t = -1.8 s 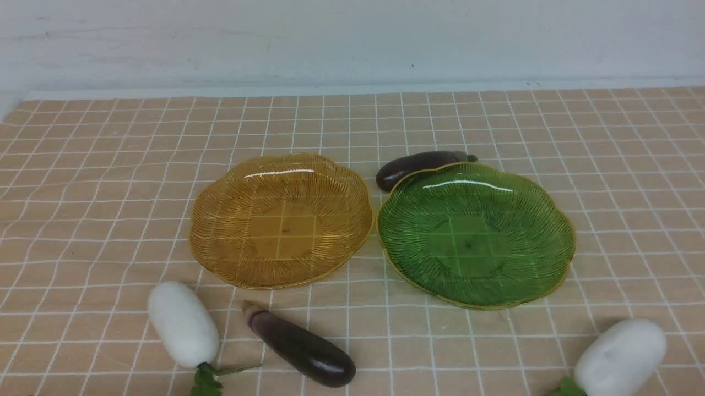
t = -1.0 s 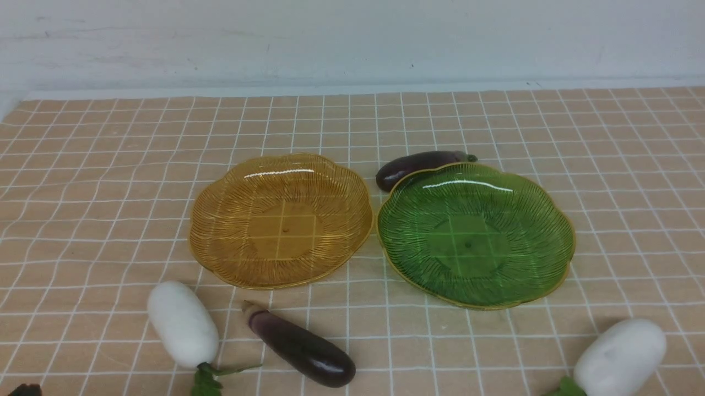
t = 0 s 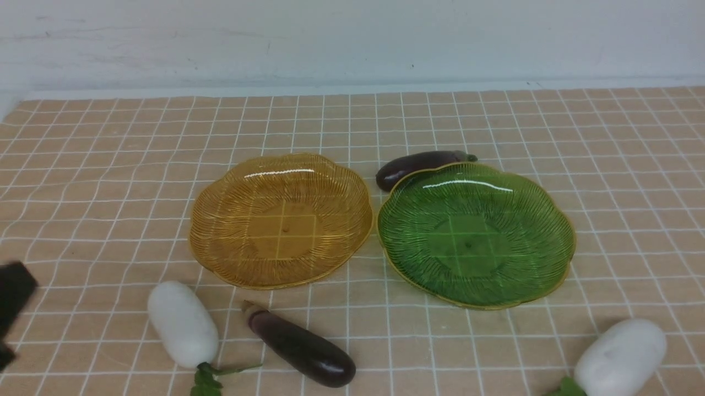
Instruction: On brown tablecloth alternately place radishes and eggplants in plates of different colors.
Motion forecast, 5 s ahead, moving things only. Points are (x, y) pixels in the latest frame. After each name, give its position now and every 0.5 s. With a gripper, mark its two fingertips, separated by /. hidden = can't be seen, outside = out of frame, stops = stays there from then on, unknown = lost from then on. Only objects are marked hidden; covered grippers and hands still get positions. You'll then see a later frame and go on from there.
white radish with green leaves: (186, 331) (186, 331) (187, 332) (182, 334) (180, 292) (204, 206) (257, 216) (266, 228) stops
white radish with green leaves: (617, 362) (617, 362) (617, 362) (617, 362) (617, 362) (617, 362) (617, 362) (617, 362) (624, 342) (535, 254) (376, 186)
robot's left gripper: outside (130, 335)/(130, 335) (140, 323)/(192, 307) (158, 334)/(216, 310) (158, 340)/(195, 328) (205, 187)/(238, 187) (247, 203)/(290, 204) (259, 185)/(277, 185) (263, 192)/(263, 192) (234, 166)/(234, 166) (160, 137)/(160, 137)
robot's right gripper: outside outside (670, 320)/(670, 320) (671, 308)/(671, 308) (671, 310)/(671, 310) (686, 309)/(686, 309) (689, 344)/outside (626, 337)/(696, 356) (590, 339)/(653, 365) (481, 192)/(517, 202) (297, 187)/(333, 189)

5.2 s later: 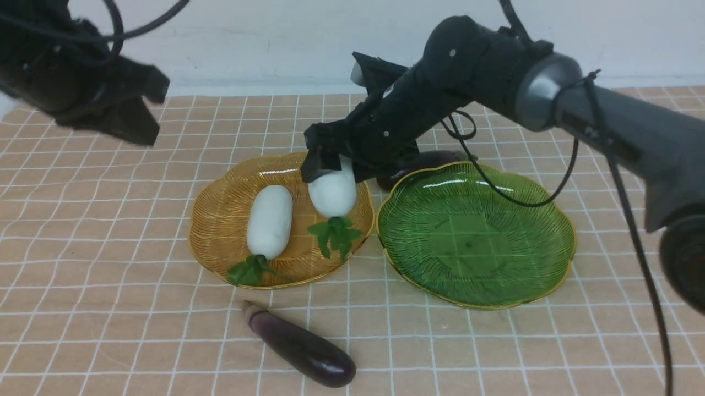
white radish with green leaves: (267, 229) (251, 222) stops
white radish with green leaves: (333, 191) (322, 213) stops
purple eggplant with brown stem: (302, 346) (302, 346) (302, 346) (310, 336) (349, 282) (388, 228) (414, 212) (430, 221) (448, 238) (458, 249) (450, 243)
robot's left gripper: (185, 202)/(185, 202) (299, 298)/(299, 298) (283, 334)/(309, 329) (272, 367)/(315, 354) (285, 375)/(309, 376) (416, 195)/(437, 196) (431, 203)/(468, 208) (391, 113)/(391, 113) (364, 127)/(364, 127) (391, 152)/(391, 152) (338, 122)/(339, 122)
robot's right gripper: (292, 180)/(337, 182) (390, 110)/(404, 110) (536, 181)/(536, 181) (529, 195)/(529, 195) (526, 196)/(526, 196) (555, 182)/(555, 182) (646, 146)/(646, 146) (531, 57)/(544, 57) (483, 79)/(522, 83) (547, 45)/(588, 42) (480, 84)/(511, 89)

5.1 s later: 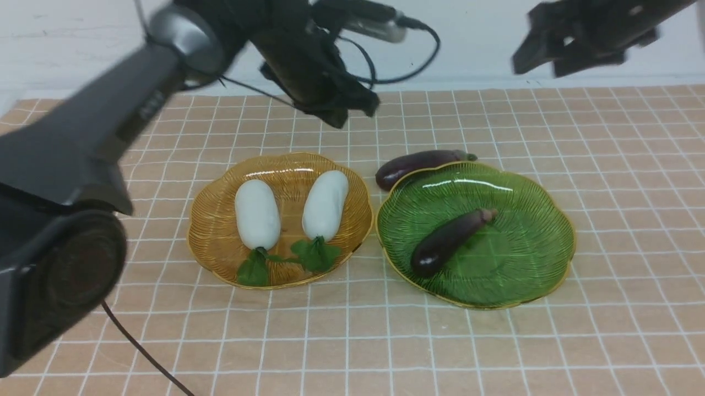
purple eggplant with brown stem: (448, 242) (449, 242) (450, 243) (451, 243) (459, 249) (461, 251) (458, 249) (455, 246) (453, 244) (456, 247) (460, 251)
purple eggplant with green stem: (421, 168) (421, 168) (421, 168) (421, 168) (430, 173) (434, 175) (435, 175) (440, 173) (449, 166) (462, 140) (488, 136)
robot's left gripper: (337, 118)/(338, 118) (339, 114)/(340, 115) (339, 114)/(340, 115) (339, 114)/(340, 115) (339, 114)/(340, 115) (339, 114)/(340, 115) (339, 114)/(340, 115) (339, 114)/(340, 115) (339, 114)/(340, 115) (340, 101)/(341, 102) (338, 48)/(339, 49)
robot's right gripper: (472, 87)/(502, 92) (455, 144)/(480, 146) (395, 147)/(417, 147) (376, 181)/(396, 166) (388, 184)/(403, 164) (374, 186)/(392, 159) (383, 192)/(399, 164) (398, 173)/(407, 151) (406, 142)/(417, 119) (421, 132)/(440, 115) (421, 174)/(442, 160)

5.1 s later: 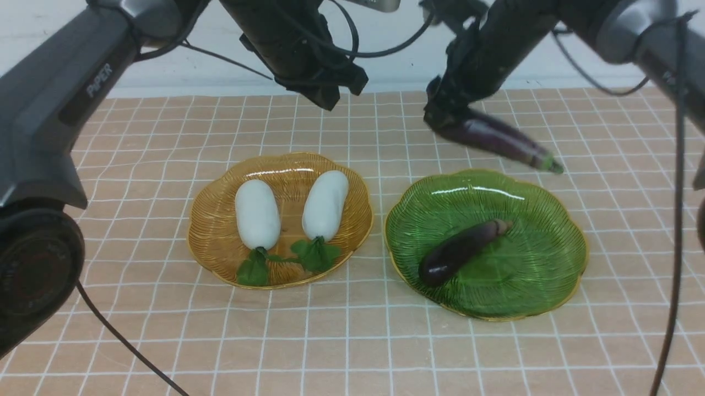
purple eggplant with green stem: (493, 136) (486, 188) (488, 205) stops
robot's left gripper: (338, 44)/(340, 44) outside outside (71, 225)/(73, 226) outside outside outside/(2, 377) outside stops
robot's right gripper: (418, 175)/(446, 159) (466, 76)/(485, 71) outside outside outside outside outside outside outside outside outside

